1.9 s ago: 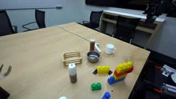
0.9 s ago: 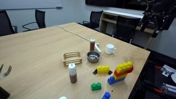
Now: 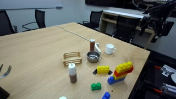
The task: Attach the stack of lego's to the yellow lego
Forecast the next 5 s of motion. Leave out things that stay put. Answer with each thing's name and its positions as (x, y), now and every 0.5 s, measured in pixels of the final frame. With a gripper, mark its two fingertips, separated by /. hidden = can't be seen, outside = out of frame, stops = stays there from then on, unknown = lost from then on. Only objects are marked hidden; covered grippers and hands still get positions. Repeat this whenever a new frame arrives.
gripper: (140, 36)/(152, 42) (134, 51)/(147, 61) (132, 54)/(145, 64) (128, 56)/(140, 65) (123, 59)/(134, 68) (123, 61)/(134, 71) (122, 61)/(133, 70) (124, 65)/(129, 69) (125, 65)/(128, 69) stops

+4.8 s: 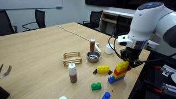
stack of yellow, red and blue lego blocks: (120, 73) (120, 71) (120, 70) (118, 65) (114, 59) (112, 57) (111, 58) (111, 60) (110, 59) stops
gripper: (124, 65)/(128, 68) (125, 64)/(129, 67) (125, 63)/(130, 66) (123, 57)/(127, 61) (120, 53)/(124, 56) (117, 49)/(120, 52) (118, 53)/(120, 57) (116, 54)/(119, 57) (115, 53)/(117, 56) (115, 55)/(117, 58) (115, 56)/(117, 59)

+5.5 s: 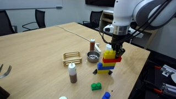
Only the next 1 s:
gripper: (114, 55)/(116, 58) (111, 54)/(117, 60) (114, 50)/(122, 59)

